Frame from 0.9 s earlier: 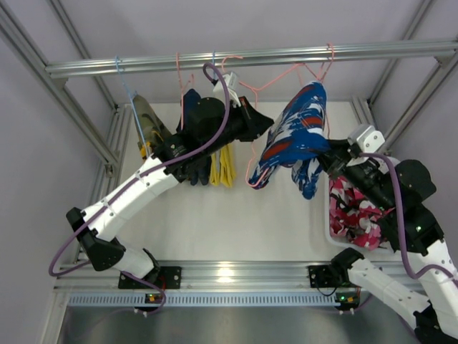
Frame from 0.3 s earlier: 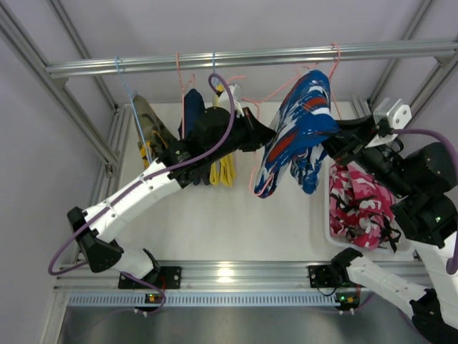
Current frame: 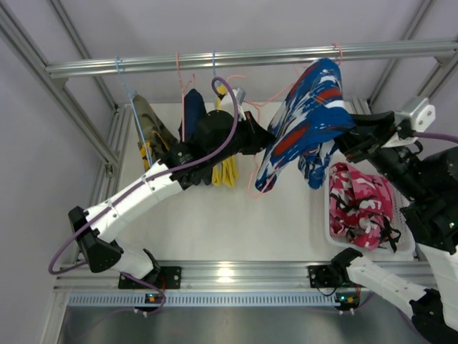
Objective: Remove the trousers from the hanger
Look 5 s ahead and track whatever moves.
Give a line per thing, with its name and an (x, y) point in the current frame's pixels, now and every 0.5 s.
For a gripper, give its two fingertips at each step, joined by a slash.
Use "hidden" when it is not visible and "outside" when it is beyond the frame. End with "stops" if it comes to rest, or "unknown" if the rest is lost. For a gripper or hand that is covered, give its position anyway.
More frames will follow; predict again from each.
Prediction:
blue patterned trousers: (308, 120) (386, 83) (418, 142) (380, 191) (367, 191) (359, 186) stops
pink wire hanger: (276, 126) (273, 133) (271, 130) (266, 126) (265, 117) (273, 116) stops
robot's left gripper: (273, 137)/(274, 137) (268, 149)/(269, 149) (266, 143)/(266, 143) (260, 139)/(260, 139) (255, 133)/(256, 133) (265, 130)/(265, 130) (264, 124)/(265, 124) (262, 123)/(262, 123) (266, 125)/(266, 125) (267, 127)/(268, 127) (261, 125)/(273, 126)
robot's right gripper: (325, 114)/(328, 111) (437, 81)/(443, 78) outside (383, 181)/(387, 180) (346, 192)/(375, 184) (356, 175)/(396, 163) (338, 175)/(372, 159) (278, 158)/(286, 147) (259, 159)/(265, 148) (251, 157)/(256, 149) (256, 154)/(256, 154)

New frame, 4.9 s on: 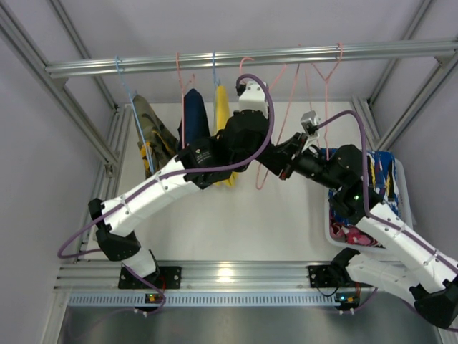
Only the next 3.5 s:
pink wire hanger: (273, 115) (271, 118) (283, 110) (286, 96) (288, 98) (279, 105) (286, 103) (275, 106)
robot's left gripper: (265, 125)/(270, 126) (245, 128)/(276, 139) (227, 117)/(258, 137) (223, 104)/(255, 125) (219, 103)/(252, 121) (205, 108)/(236, 119) (143, 89)/(178, 92) (84, 139)/(124, 136)
robot's right gripper: (253, 154)/(254, 153) (265, 159)/(265, 159) (274, 147)/(274, 147) (274, 126)/(274, 125) (274, 124)/(274, 124) (277, 144)/(289, 138) (312, 141)/(340, 122) (348, 141)/(387, 134)

